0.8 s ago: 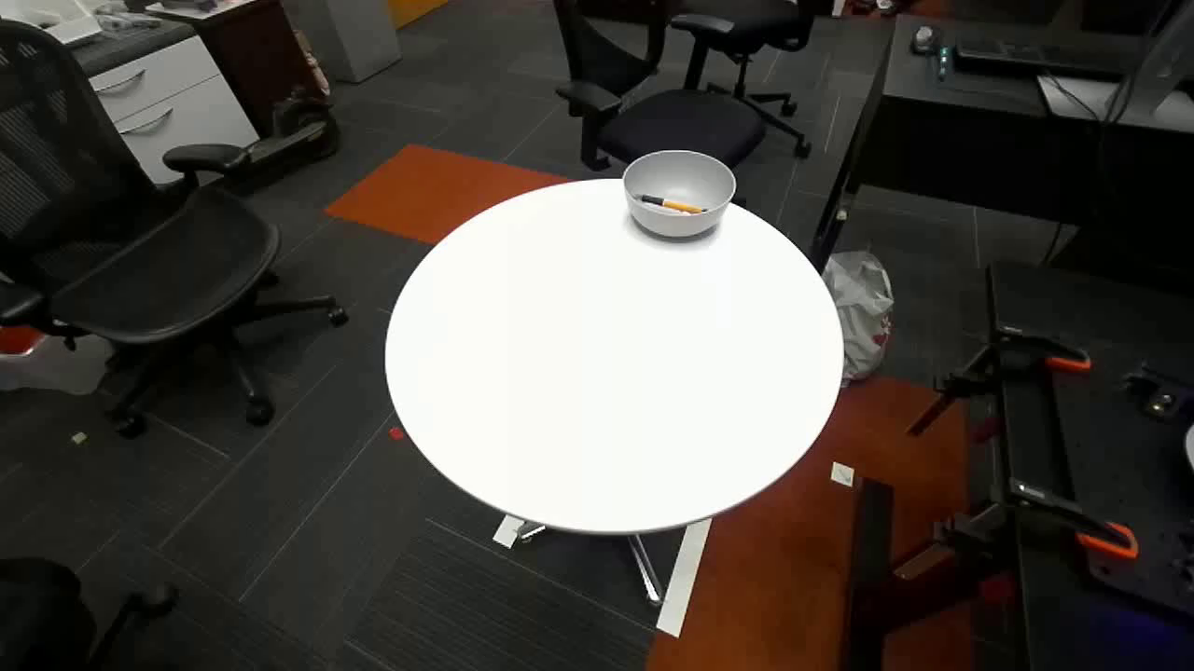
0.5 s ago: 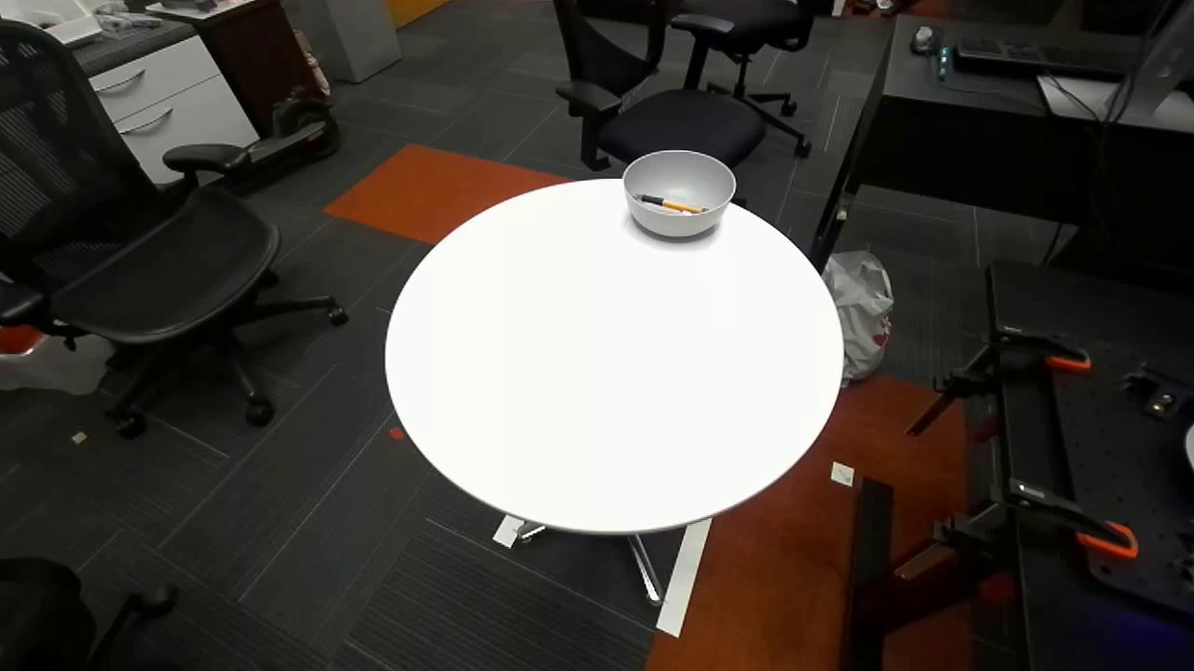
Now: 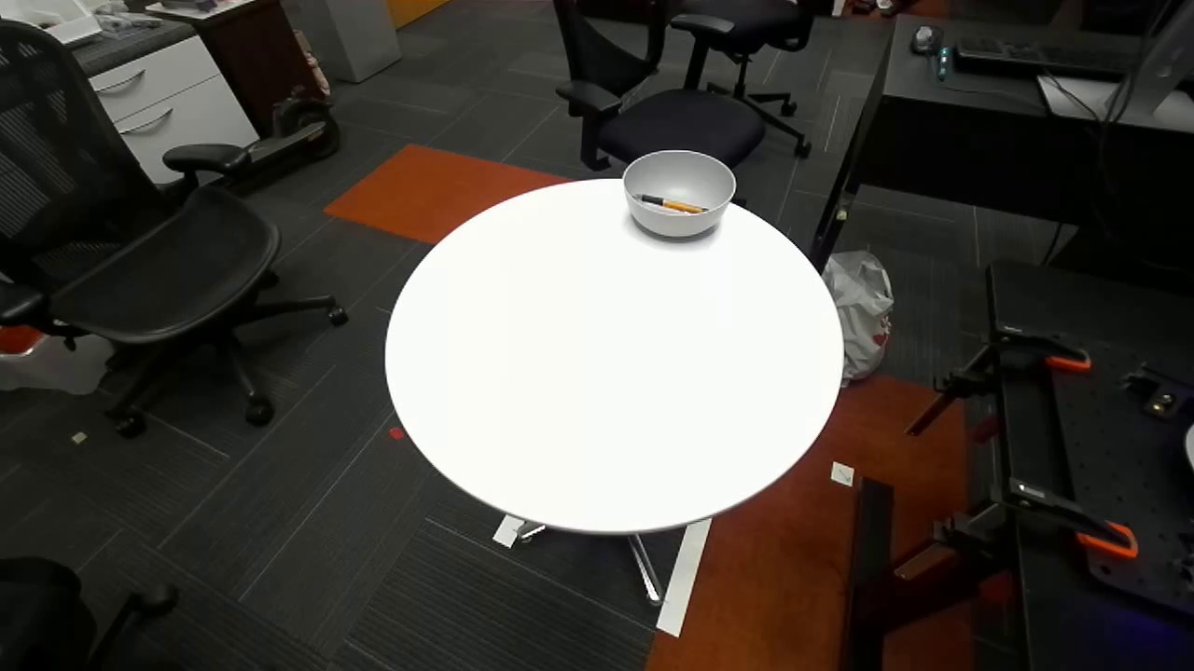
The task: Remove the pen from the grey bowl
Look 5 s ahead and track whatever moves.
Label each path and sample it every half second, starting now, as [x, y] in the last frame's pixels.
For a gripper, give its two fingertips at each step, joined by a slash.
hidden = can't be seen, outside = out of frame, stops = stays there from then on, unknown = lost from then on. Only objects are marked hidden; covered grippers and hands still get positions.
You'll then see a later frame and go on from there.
gripper: outside outside [900, 5]/[897, 28] [822, 53]/[806, 84] [802, 71]/[783, 104] [797, 71]/[777, 103] [754, 87]/[730, 123] [725, 111]/[702, 147] [706, 129]/[685, 163] [698, 150]/[678, 184] [690, 165]/[670, 197]

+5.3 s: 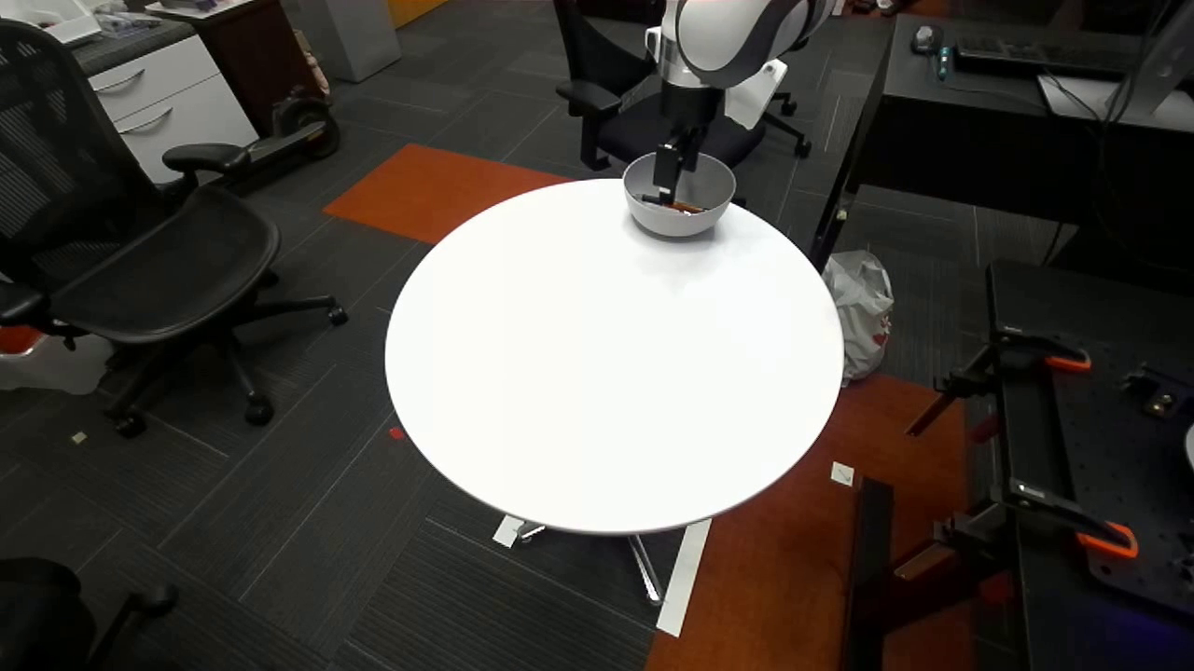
orange and black pen: [674, 205] [674, 205] [674, 205] [675, 203] [675, 180] [678, 154] [689, 170] [722, 201] [736, 247] [734, 285] [724, 294]
gripper: [688, 169]/[668, 201] [685, 177]/[666, 208] [679, 193]/[666, 213] [675, 204]/[672, 208] [671, 180]/[667, 185] [676, 150]/[673, 155] [678, 163]/[674, 170] [717, 199]/[715, 205] [737, 247]/[734, 254] [729, 289]/[727, 296] [713, 285]/[708, 297]

